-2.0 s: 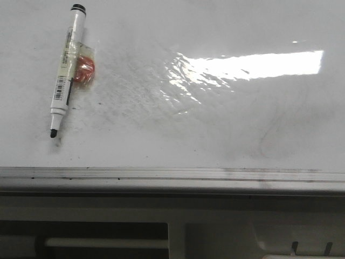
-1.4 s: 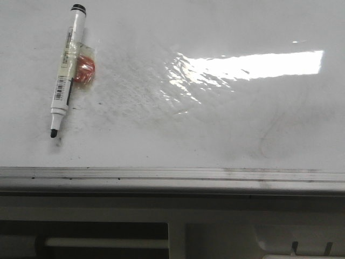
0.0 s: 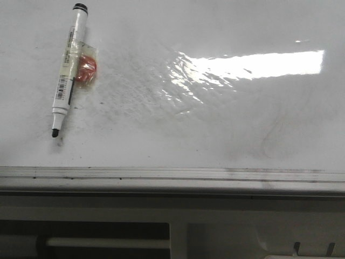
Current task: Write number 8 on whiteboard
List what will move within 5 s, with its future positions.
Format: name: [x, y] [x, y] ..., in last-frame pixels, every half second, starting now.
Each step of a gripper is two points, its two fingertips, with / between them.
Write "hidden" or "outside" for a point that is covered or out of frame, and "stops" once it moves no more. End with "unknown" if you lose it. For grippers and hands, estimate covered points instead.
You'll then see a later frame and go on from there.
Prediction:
white marker with taped red magnet: [71, 69] [70, 69] [88, 52] [89, 42] [92, 47] [161, 35] [261, 13] hidden [259, 0] [254, 0] [261, 0]
left gripper: outside [77, 109]/[57, 111] [70, 120]/[63, 108] [44, 160]/[61, 122] [46, 160]/[62, 123] [46, 158]/[62, 121] outside outside outside outside outside
right gripper: outside outside outside [277, 13]/[294, 4] [75, 35]/[104, 18] [80, 27]/[108, 13] outside outside outside outside outside

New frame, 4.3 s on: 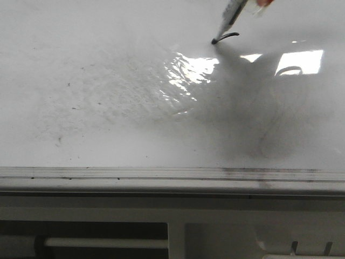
white marker with taped red magnet: [251, 0] [258, 0] [266, 0] [272, 0] hidden [209, 18] [161, 38] [145, 44] [137, 40] [135, 39] [125, 46]
left gripper: outside outside outside outside outside [90, 32]/[63, 38] [173, 76]/[146, 70] [170, 102]/[140, 88] [163, 106]/[135, 92] [161, 106]/[132, 92] [144, 90]/[117, 81]
right gripper: outside outside outside outside outside outside [170, 9]/[184, 1] [148, 15]/[167, 2] [137, 6]/[156, 0] outside outside

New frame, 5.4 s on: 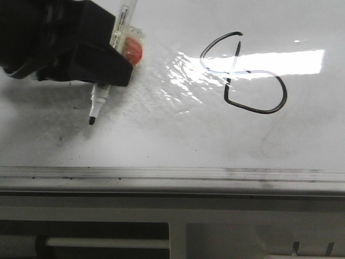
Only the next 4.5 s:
white marker with taped red magnet: [118, 51] [128, 70] [136, 84] [134, 84] [134, 84] [135, 84] [136, 84] [135, 84] [134, 84] [130, 84]
left gripper: [129, 77]/[105, 73] [145, 70]/[108, 67] [139, 48]/[88, 49] outside outside outside outside outside outside outside

